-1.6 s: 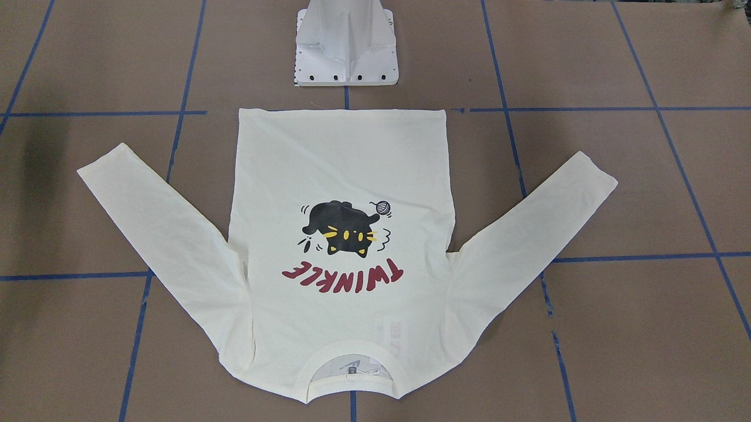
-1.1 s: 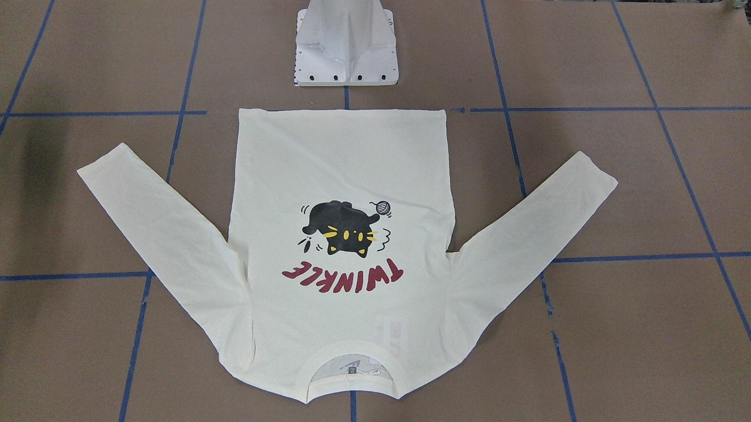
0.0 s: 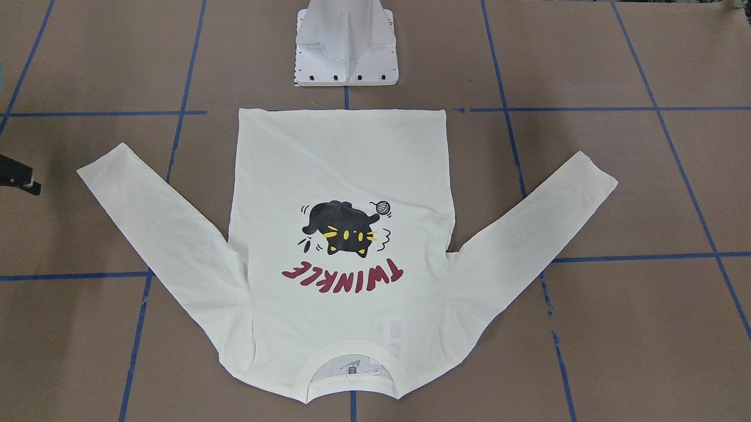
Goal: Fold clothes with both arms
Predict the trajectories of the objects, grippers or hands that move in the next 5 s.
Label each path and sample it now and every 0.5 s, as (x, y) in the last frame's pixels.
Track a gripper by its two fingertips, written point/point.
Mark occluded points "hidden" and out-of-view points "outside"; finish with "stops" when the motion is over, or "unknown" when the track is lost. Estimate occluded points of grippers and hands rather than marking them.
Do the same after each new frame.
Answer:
cream long-sleeved shirt with cat print: (346, 254) (346, 254) (346, 254) (346, 254) (346, 254) (346, 254) (347, 255) (352, 255) (359, 256) (366, 257) (367, 257)
robot's left gripper: outside outside outside outside outside outside/(750, 147) outside/(750, 147) outside outside/(750, 148) outside/(750, 148) outside/(739, 150)
robot's right gripper: (38, 192)/outside (95, 177)/(61, 179) (92, 168)/(61, 166) (91, 170)/(62, 167) (93, 172)/(70, 170) (95, 172)/(77, 171) (95, 170)/(94, 170) (179, 187)/(179, 187) (326, 230)/(325, 229) (423, 239)/(422, 239) (468, 226)/(438, 225)

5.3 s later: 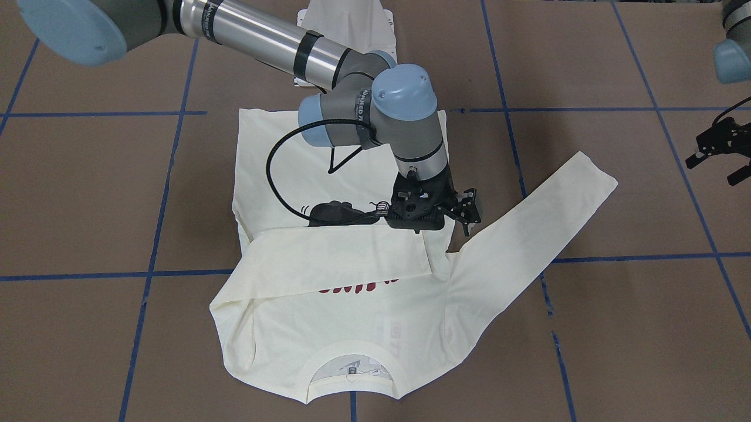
cream long-sleeved shirt with cat print: (367, 257) (367, 257) (367, 257) (367, 257) (367, 257) (367, 257) (367, 257) (366, 257) (363, 258) (357, 258) (350, 257)
robot's left gripper: (726, 181)/(687, 165) (682, 191)/(649, 183) (630, 188)/(600, 185) (610, 182)/(582, 181) (609, 179)/(583, 177) (616, 182)/(591, 182) (604, 183)/(594, 183) (582, 172)/(581, 172) (540, 173)/(539, 173) (409, 212)/(408, 212) (275, 229)/(273, 230)
robot's right gripper: (464, 233)/(419, 231) (361, 240)/(317, 237) (324, 249)/(282, 247) (323, 248)/(280, 247) (326, 246)/(284, 245) (326, 246)/(284, 245) (326, 246)/(284, 245) (326, 245)/(284, 245) (320, 246)/(278, 245) (217, 242)/(177, 245) (129, 243)/(90, 249)

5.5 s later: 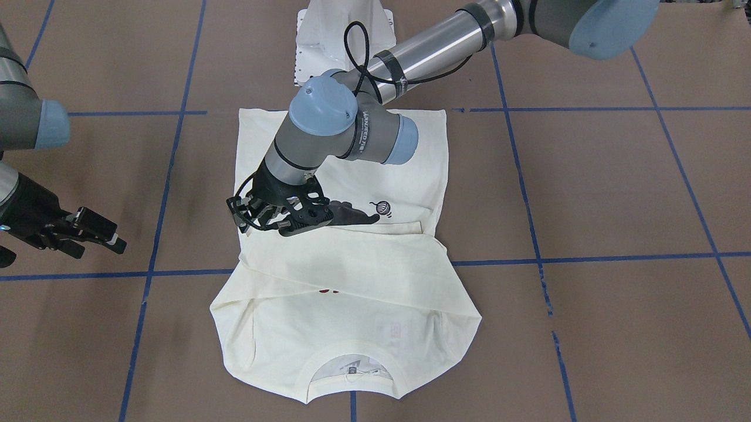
robot's left gripper: (259, 226)/(244, 229) (331, 194)/(301, 198) (429, 156)/(403, 153) (447, 151)/(421, 148) (445, 153)/(419, 151) (441, 151)/(414, 149) (440, 152)/(413, 149) (439, 151)/(413, 148) (435, 146)/(409, 146) (441, 121)/(416, 126) (454, 115)/(431, 122)
robot's right gripper: (123, 249)/(84, 254) (160, 245)/(122, 248) (270, 185)/(237, 183) (289, 126)/(259, 121) (269, 116)/(241, 108) (262, 113)/(237, 106) (255, 118)/(240, 113) (250, 118)/(242, 116) (249, 111)/(249, 111) (254, 102)/(253, 102) (255, 101)/(254, 101)

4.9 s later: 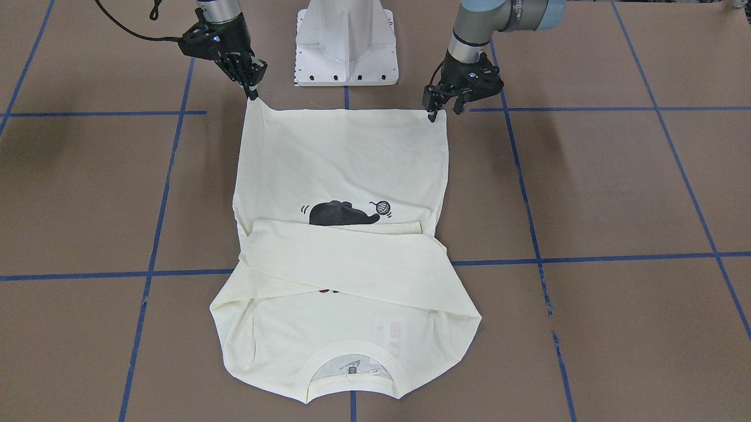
cream long-sleeved shirt with cat print: (344, 256) (344, 256) (344, 256) (343, 254) (343, 251) (336, 224) (335, 241) (336, 265) (337, 270) stops
robot's left gripper: (454, 115)/(430, 122) (452, 115)/(433, 121) (448, 114)/(433, 119) (438, 114)/(436, 115) (430, 100)/(430, 100) (421, 63)/(420, 63) (420, 137)/(420, 137) (448, 203)/(447, 203) (465, 245)/(464, 245) (461, 274)/(461, 274) (458, 280)/(456, 280)
robot's right gripper: (255, 101)/(254, 101) (255, 101)/(254, 101) (254, 102)/(254, 102) (255, 102)/(254, 102) (253, 94)/(253, 94) (241, 63)/(240, 63) (251, 135)/(251, 135) (217, 223)/(216, 222) (209, 264)/(208, 264) (209, 286)/(208, 286) (205, 294)/(203, 294)

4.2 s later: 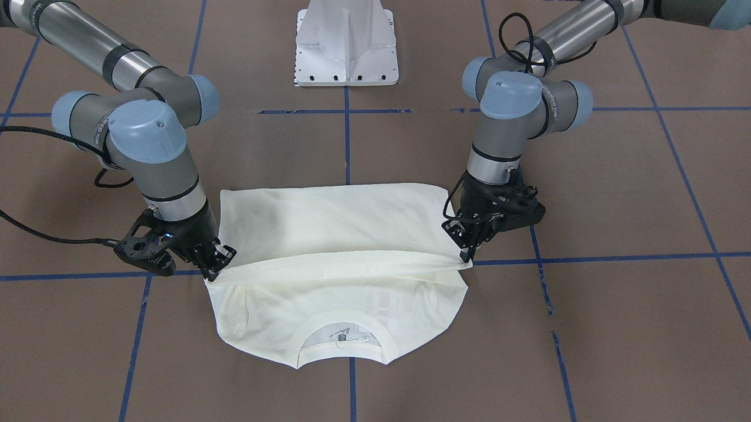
cream long-sleeved shirt with cat print: (338, 272) (337, 272) (336, 273) (336, 273) (336, 273) (336, 273) (336, 273) (336, 273) (334, 272) (333, 271) (321, 254)
robot's left gripper: (467, 259)/(466, 260) (460, 279)/(459, 279) (458, 280)/(449, 281) (469, 261)/(445, 262) (473, 212)/(447, 208) (474, 204)/(447, 198) (475, 203)/(447, 197) (479, 202)/(451, 197) stops
robot's right gripper: (213, 277)/(212, 277) (204, 291)/(203, 291) (212, 298)/(201, 294) (220, 271)/(178, 263) (220, 204)/(187, 194) (227, 193)/(199, 181) (237, 191)/(212, 180) (237, 194)/(214, 183) (242, 201)/(219, 191) (238, 205)/(229, 201) (216, 177)/(215, 177)

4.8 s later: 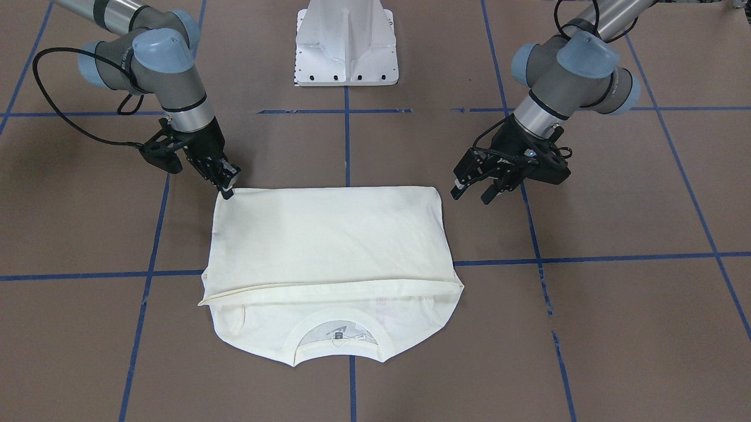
cream long-sleeved shirt with cat print: (332, 271) (307, 231) (281, 192) (263, 163) (263, 163) (263, 163) (267, 165) (282, 174) (297, 182) (328, 216) (342, 233)
robot's left gripper: (482, 203)/(454, 198) (479, 202)/(451, 197) (466, 194)/(438, 189) (419, 162)/(393, 159) (387, 144)/(362, 144) (384, 143)/(360, 146) (382, 152)/(360, 154) (379, 158)/(366, 160) (396, 189)/(396, 189) (434, 263)/(434, 263) (427, 328)/(426, 329)
robot's right gripper: (228, 197)/(227, 197) (208, 130)/(206, 130) (228, 56)/(226, 55) (238, 91)/(215, 86) (231, 139)/(200, 133) (233, 150)/(202, 144) (236, 155)/(204, 148) (238, 157)/(207, 150) (240, 158)/(208, 151) (247, 162)/(216, 155) (275, 166)/(243, 161)

